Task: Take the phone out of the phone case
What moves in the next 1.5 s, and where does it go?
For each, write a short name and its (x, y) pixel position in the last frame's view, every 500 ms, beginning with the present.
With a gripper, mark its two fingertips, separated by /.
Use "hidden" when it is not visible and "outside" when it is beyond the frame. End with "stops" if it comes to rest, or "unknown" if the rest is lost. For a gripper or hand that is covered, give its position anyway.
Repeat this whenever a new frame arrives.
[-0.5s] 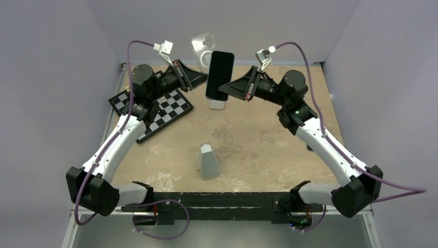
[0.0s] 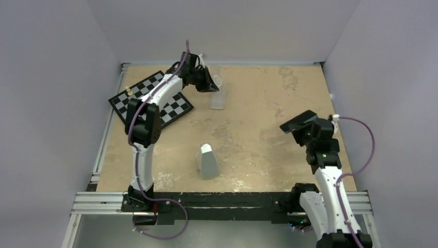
black phone: (298, 121) (325, 150) (326, 160) (326, 162)
clear phone case with white ring: (216, 81) (220, 88) (224, 92) (224, 92)
robot's left gripper: (217, 90)/(218, 89) (217, 94)/(221, 92) (211, 93)/(222, 89) (209, 63)/(222, 62)
robot's right gripper: (290, 126)/(291, 126) (319, 151)/(319, 151) (320, 151)/(322, 166) (320, 134)/(327, 152)

